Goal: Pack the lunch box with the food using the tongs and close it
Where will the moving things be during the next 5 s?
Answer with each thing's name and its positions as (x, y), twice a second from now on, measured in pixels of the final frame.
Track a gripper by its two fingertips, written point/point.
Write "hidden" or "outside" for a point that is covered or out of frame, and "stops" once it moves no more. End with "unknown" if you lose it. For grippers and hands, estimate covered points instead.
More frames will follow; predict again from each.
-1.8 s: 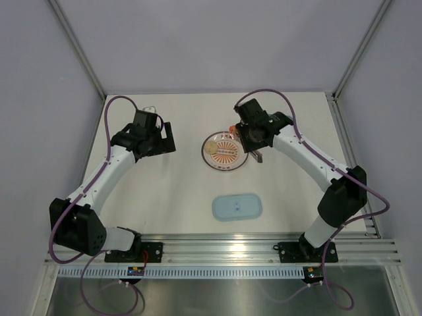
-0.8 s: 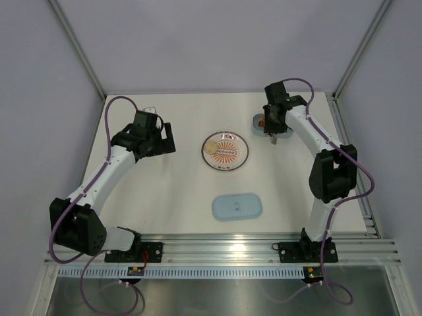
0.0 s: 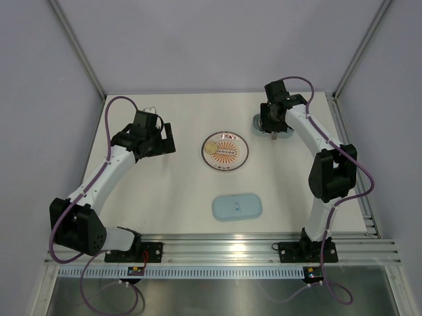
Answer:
metal tongs: (269, 128) (285, 125) (311, 144) (304, 164) (302, 169) stops
light blue lunch box lid: (237, 207) (237, 207) (237, 207) (237, 207) (237, 207) (237, 207) (237, 207) (236, 203) (234, 193) (227, 176) (221, 165)
robot's left gripper: (150, 153)/(172, 149) (150, 153)/(172, 149) (150, 153)/(172, 149) (151, 153)/(173, 148) (151, 152)/(174, 148) (151, 153)/(173, 149) (150, 154)/(173, 150) (152, 154)/(175, 150) (160, 160)/(182, 156) (183, 162)/(199, 161) (194, 166)/(206, 163)
robot's right gripper: (264, 132)/(275, 132) (272, 121)/(282, 122) (306, 146)/(316, 149) (296, 159)/(316, 168) (278, 153)/(299, 161) (249, 202)/(264, 205) (254, 207)/(264, 210) (257, 207)/(262, 209) (255, 195)/(255, 195) (251, 178)/(251, 178) (246, 170)/(246, 170)

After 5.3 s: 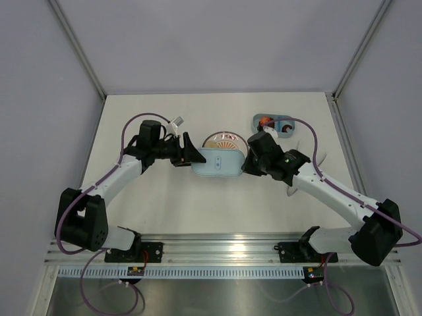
light blue lunch box lid: (218, 163) (215, 155) (208, 150) (202, 150) (200, 150) (204, 147) (231, 135) (274, 123) (279, 113) (281, 112) (282, 116)
robot's left gripper: (198, 163)/(206, 160) (201, 159)/(202, 159) (192, 146)/(193, 145) (188, 149)/(190, 148) (189, 150)/(190, 149) (185, 152)/(200, 139) (170, 138)/(185, 124) (166, 137)/(182, 125) (166, 137)/(182, 126) (165, 140)/(182, 130) (165, 140)/(182, 130)
robot's right gripper: (244, 167)/(244, 167) (236, 165)/(251, 168) (233, 161)/(250, 156) (209, 177)/(221, 162) (203, 167)/(209, 158) (206, 161)/(206, 160) (242, 137)/(243, 136) (270, 122)/(271, 123) (274, 110)/(275, 111) (278, 113)/(278, 114) (278, 116)/(278, 117)

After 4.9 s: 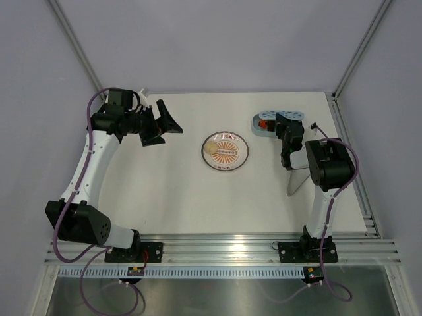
light blue lunch box lid: (282, 115) (281, 117) (279, 117) (276, 116) (275, 120) (275, 122) (275, 125) (274, 128) (274, 125) stops
robot's right gripper: (278, 115)/(278, 116) (277, 116)/(277, 117) (275, 116)/(275, 117) (273, 116)/(273, 117) (272, 120)/(271, 121) (272, 120)/(271, 127) (275, 116)/(272, 129) (269, 125)/(268, 140) (270, 115)/(271, 131) (269, 112)/(271, 127) (278, 116)/(281, 123)

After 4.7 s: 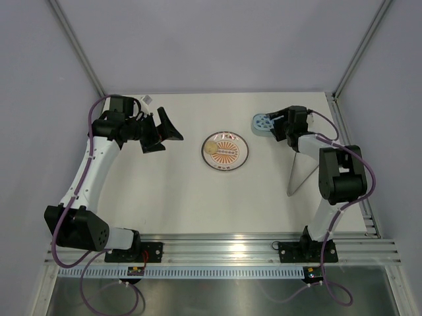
robot's left gripper: (166, 147)/(182, 137) (171, 149)/(188, 139) (212, 119)/(218, 116) (234, 127)/(242, 122) (240, 128)/(247, 123) (235, 134)/(243, 129) (233, 128)/(242, 124) (225, 130)/(234, 126) (223, 130)/(232, 126) (221, 129)/(231, 125) (219, 129)/(228, 125)
robot's right gripper: (268, 115)/(272, 129) (292, 108)/(292, 108) (307, 122)/(307, 122) (302, 129)/(302, 129) (296, 124)/(296, 124) (292, 127)/(292, 127) (284, 121)/(284, 121) (269, 121)/(269, 121) (270, 118)/(270, 118) (266, 140)/(266, 140) (267, 124)/(267, 124)

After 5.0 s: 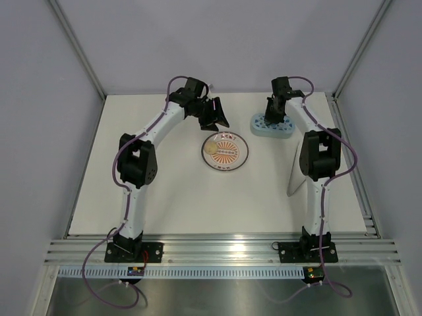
robot's left gripper: (218, 129)/(228, 125) (217, 131)/(227, 127) (217, 131)/(227, 127) (217, 132)/(227, 128) (215, 132)/(225, 128) (215, 132)/(225, 129) (215, 132)/(225, 129) (215, 132)/(225, 129) (214, 131)/(224, 127) (212, 131)/(223, 127) (208, 133)/(219, 130)
robot's right gripper: (267, 124)/(267, 124) (267, 136)/(267, 136) (266, 128)/(266, 128) (267, 120)/(267, 120) (265, 124)/(265, 124) (282, 112)/(282, 112) (279, 124)/(279, 124) (278, 120)/(278, 120) (266, 121)/(266, 121) (269, 119)/(269, 119) (285, 124)/(285, 124)

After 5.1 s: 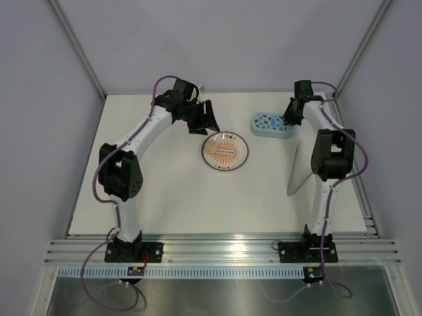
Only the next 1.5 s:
robot's left gripper: (207, 133)/(218, 130) (201, 131)/(214, 128) (176, 133)/(198, 131) unknown
robot's right gripper: (285, 124)/(285, 124) (283, 121)/(291, 126) (300, 112)/(321, 122) unknown

